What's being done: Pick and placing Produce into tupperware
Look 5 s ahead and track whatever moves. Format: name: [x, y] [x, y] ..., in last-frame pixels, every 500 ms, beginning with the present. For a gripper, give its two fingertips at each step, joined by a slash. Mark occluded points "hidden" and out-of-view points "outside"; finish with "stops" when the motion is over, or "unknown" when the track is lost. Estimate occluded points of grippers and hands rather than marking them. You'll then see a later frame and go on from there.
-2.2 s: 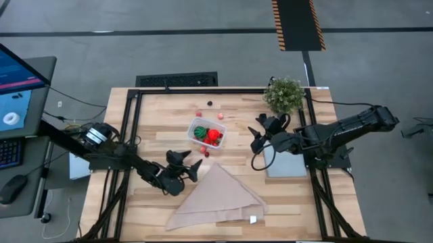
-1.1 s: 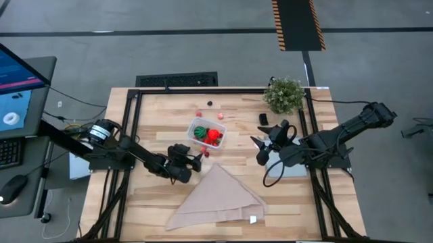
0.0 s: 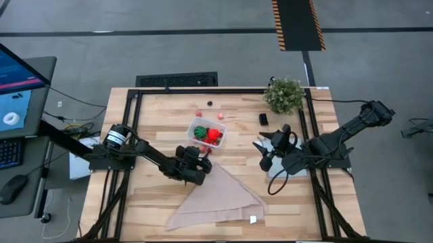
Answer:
small pink fruit: [202, 148] [203, 153] [204, 156] [205, 150] [206, 138] stops
robot's left gripper: [200, 148]/[208, 152] [203, 150]/[205, 152] [204, 157]/[205, 157] [205, 151]/[206, 153] [201, 131]/[204, 133] [200, 131]/[207, 135] [201, 151]/[207, 155] [202, 155]/[208, 159] [205, 152]/[211, 155] [205, 148]/[211, 151] [205, 147]/[211, 150]

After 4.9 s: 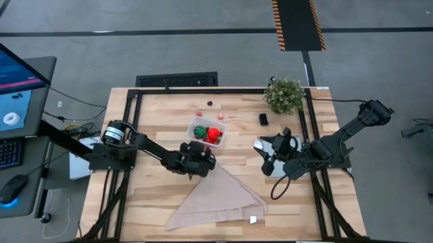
robot's left gripper: [205, 147]/[211, 150] [205, 149]/[210, 152] [206, 155]/[208, 157] [210, 152]/[212, 154] [207, 130]/[210, 132] [207, 123]/[213, 127] [208, 121]/[215, 129] [188, 131]/[191, 140] [174, 137]/[174, 148] [170, 144]/[167, 156] [171, 151]/[167, 163]
robot's right gripper: [254, 148]/[260, 137] [254, 148]/[260, 137] [254, 148]/[260, 137] [254, 148]/[260, 137] [254, 148]/[260, 138] [254, 148]/[260, 137] [251, 139]/[258, 130] [241, 107]/[246, 98] [229, 79]/[234, 73] [223, 81]/[229, 76] [213, 91]/[217, 84]

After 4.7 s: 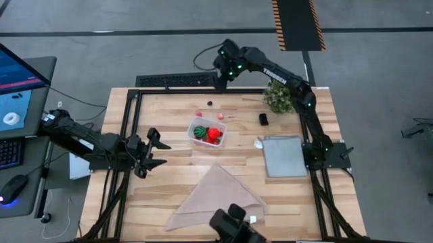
robot's left gripper: [171, 148]/[167, 160] [171, 150]/[166, 162] [171, 150]/[166, 162] [171, 150]/[166, 162] [171, 146]/[168, 158] [171, 137]/[170, 148] [171, 137]/[170, 148] [172, 140]/[170, 150] [172, 140]/[171, 151] [172, 138]/[170, 149] [170, 124]/[172, 133]
robot's right gripper: [215, 86]/[220, 80] [213, 94]/[218, 87] [212, 96]/[216, 89] [216, 96]/[218, 89] [213, 100]/[215, 93] [207, 97]/[213, 94] [205, 97]/[212, 96] [209, 100]/[217, 99] [207, 102]/[215, 102] [206, 98]/[213, 99] [203, 82]/[209, 78]

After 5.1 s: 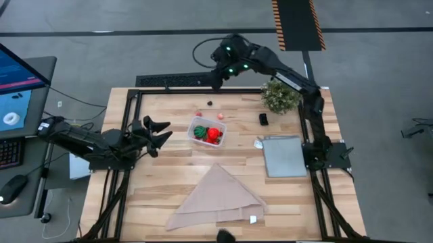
robot's left gripper: [171, 123]/[173, 132] [178, 115]/[181, 122] [186, 103]/[191, 108] [188, 99]/[192, 104] [185, 93]/[190, 97] [194, 87]/[201, 89] [203, 90]/[209, 94] [205, 95]/[210, 98] [205, 98]/[210, 101] [206, 98]/[211, 102] [208, 102]/[213, 105]
robot's right gripper: [204, 82]/[209, 76] [205, 102]/[209, 92] [205, 116]/[208, 104] [198, 166]/[192, 153] [239, 151]/[234, 138] [263, 153]/[258, 140] [274, 157]/[268, 145] stops

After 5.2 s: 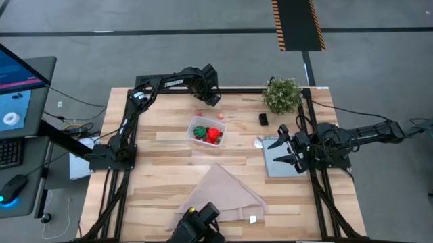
robot's left gripper: [207, 102]/[212, 105] [209, 102]/[211, 103] [209, 102]/[210, 103] [207, 104]/[211, 106] [210, 104]/[212, 105] [211, 104]/[213, 106] [211, 105]/[213, 107] [217, 126]/[218, 129] [213, 128]/[215, 131] [208, 122]/[209, 126] [209, 122]/[212, 130]
robot's right gripper: [273, 160]/[268, 148] [273, 159]/[268, 148] [273, 159]/[268, 148] [273, 159]/[268, 148] [272, 158]/[267, 147] [272, 158]/[267, 147] [272, 158]/[267, 147] [272, 159]/[267, 148] [278, 170]/[271, 159] stops

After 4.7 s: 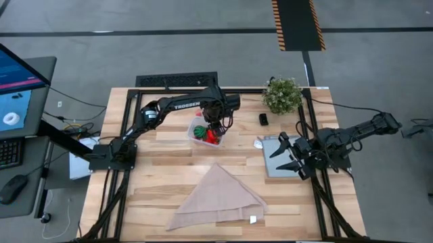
robot's left gripper: [209, 123]/[211, 128] [217, 118]/[220, 127] [249, 128]/[245, 137] [245, 140]/[234, 149] [254, 76]/[258, 85] [248, 79]/[249, 93] [198, 98]/[199, 111] [182, 112]/[183, 123] [175, 119]/[176, 129] [177, 123]/[177, 133] [178, 124]/[178, 134]
robot's right gripper: [276, 168]/[270, 157] [276, 168]/[270, 157] [276, 166]/[270, 155] [269, 149]/[267, 137] [269, 146]/[267, 135] [268, 144]/[267, 133] [266, 128]/[267, 118] [247, 97]/[250, 90] [236, 84]/[240, 77] [228, 96]/[230, 88] [227, 107]/[227, 99]

